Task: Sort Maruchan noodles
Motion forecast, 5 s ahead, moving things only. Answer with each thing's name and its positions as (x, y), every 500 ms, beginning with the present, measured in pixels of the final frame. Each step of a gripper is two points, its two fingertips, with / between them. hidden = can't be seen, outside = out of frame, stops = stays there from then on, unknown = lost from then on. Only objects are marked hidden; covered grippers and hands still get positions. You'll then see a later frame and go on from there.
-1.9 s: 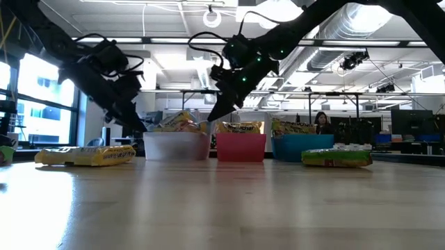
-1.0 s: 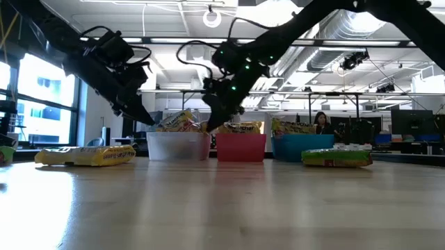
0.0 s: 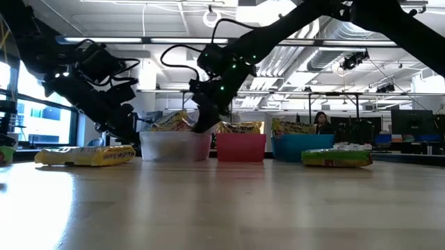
blue-edged yellow ramen packet: (175, 128) (178, 128) (181, 128) (181, 128) (181, 128) (181, 128) (182, 127) stops
robot's left gripper: (141, 143)/(141, 143) (146, 141)/(146, 141) (150, 137)/(150, 137) (147, 129)/(147, 129) (150, 120)/(152, 119) (154, 130)/(157, 129) (163, 126)/(163, 126) (169, 115)/(169, 115) (171, 113)/(171, 113) (173, 118)/(173, 118) (176, 110)/(177, 112)
robot's right gripper: (195, 134)/(195, 134) (182, 99)/(187, 100) (180, 101)/(185, 101) (191, 101)/(195, 102) (195, 100)/(198, 102) (197, 103)/(200, 105) (200, 105)/(203, 107) (202, 106)/(204, 109) (190, 114)/(191, 114) (197, 121)/(197, 121) (203, 111)/(203, 111)

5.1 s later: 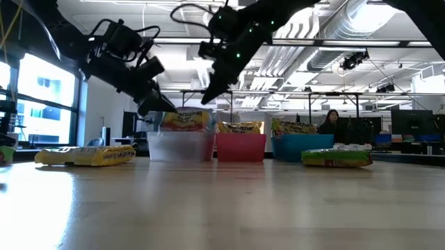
blue-edged yellow ramen packet: (185, 124) (184, 133) stops
green ramen packet: (337, 158) (337, 158) (337, 158) (331, 156) (325, 154) (311, 150) (284, 144) (280, 158) (282, 158) (297, 155) (305, 148)
robot's left gripper: (175, 108)/(175, 110) (172, 102)/(172, 102) (178, 69)/(178, 69) (179, 65)/(178, 64) (179, 64)/(177, 63) (180, 70)/(178, 69) (226, 126)/(226, 128) (253, 131)/(254, 135) (244, 152)/(244, 160) (269, 168)/(269, 169) (278, 139)/(278, 139)
robot's right gripper: (202, 104)/(202, 104) (199, 105)/(199, 105) (288, 104)/(288, 104) (338, 152)/(336, 142) (346, 161)/(345, 156) (319, 138)/(319, 138) (298, 127)/(298, 127) (294, 122)/(294, 122) (291, 120)/(291, 120) (301, 122)/(299, 122) (309, 121)/(307, 117)

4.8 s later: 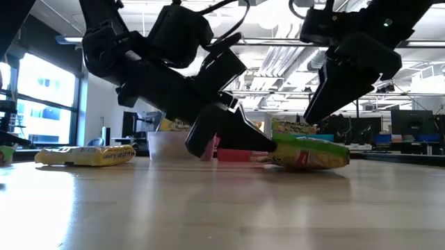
green ramen packet: (306, 153) (303, 140) (303, 137) (306, 103) (299, 62) (279, 18) (278, 9) (278, 16) (274, 44) (272, 57) (272, 59)
robot's left gripper: (275, 149)/(275, 149) (283, 128)/(283, 128) (286, 119)/(286, 119) (248, 85)/(249, 84) (206, 63)/(206, 63) (229, 29)/(225, 20) (246, 8)/outside (261, 11)/(260, 5) (254, 55)/(254, 53) (253, 59)/(253, 57) (252, 61)/(253, 59)
robot's right gripper: (308, 121)/(306, 118) (304, 141)/(304, 129) (293, 149)/(295, 135) (303, 117)/(303, 112) (290, 48)/(290, 50) outside/(286, 4) outside outside outside (266, 19)/(268, 29) (263, 50)/(263, 56)

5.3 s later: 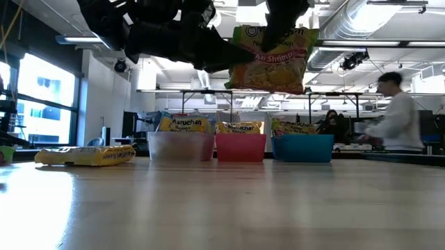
green ramen packet: (271, 59) (285, 74) (297, 92) (301, 117) (297, 120) (298, 125) (298, 127) (300, 125) (301, 135) (299, 136) (297, 138)
robot's left gripper: (252, 62)/(252, 60) (233, 81)/(233, 79) (227, 84)/(227, 81) stops
robot's right gripper: (265, 52)/(265, 54) (289, 61)/(287, 61) (294, 83)/(292, 83) (300, 113)/(298, 113) (294, 113)/(293, 113) (294, 122)/(293, 122) (297, 120)/(296, 120) (302, 118)/(301, 117) (301, 131)/(299, 130) (293, 133)/(290, 129) (286, 115)/(284, 111)

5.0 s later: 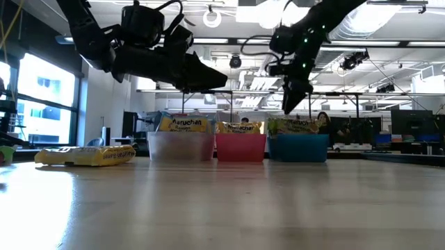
yellow ramen packet: (86, 156) (86, 156) (86, 156) (86, 156) (86, 156) (99, 151) (121, 142) (143, 134) (166, 126) (189, 118) (200, 127)
robot's left gripper: (226, 84)/(227, 80) (225, 86)/(227, 81) (224, 90)/(225, 87) (177, 99)/(177, 98) (140, 109)/(136, 112) (102, 144)/(94, 156) (104, 151)/(101, 158) (134, 125)/(134, 126) (194, 85)/(194, 85) (214, 71)/(214, 71) (219, 61)/(219, 61)
robot's right gripper: (286, 115)/(284, 111) (301, 123)/(301, 122) (289, 128)/(289, 128) (274, 81)/(274, 81) (260, 72)/(260, 72) (265, 75)/(265, 75) (264, 69)/(264, 69) (266, 85)/(264, 84) (234, 105)/(228, 100) (211, 108)/(206, 103) (205, 102)/(203, 102)

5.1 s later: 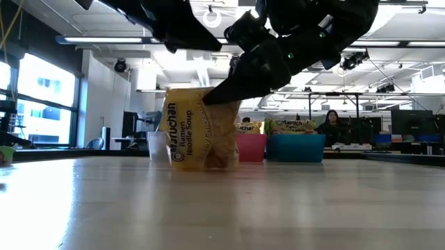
yellow ramen packet: (202, 128) (204, 128) (212, 77) (221, 54) (222, 51) (223, 50) (211, 90) (220, 108) (225, 108) (231, 109) (234, 110)
robot's left gripper: (221, 49)/(221, 48) (190, 43)/(189, 40) (160, 64)/(157, 60) (192, 77)/(192, 74) (202, 90)/(206, 90) (205, 88)/(205, 88) (185, 110)/(185, 110) (187, 114)/(186, 114) (202, 112)/(202, 112) stops
robot's right gripper: (204, 100)/(203, 101) (204, 99)/(204, 99) (215, 39)/(215, 39) (219, 13)/(219, 13) (218, 11)/(218, 11) (218, 11)/(218, 11) (235, 38)/(237, 38) (240, 55)/(238, 58) (237, 59)/(235, 68) (227, 88)/(227, 95) (225, 87)/(224, 89)

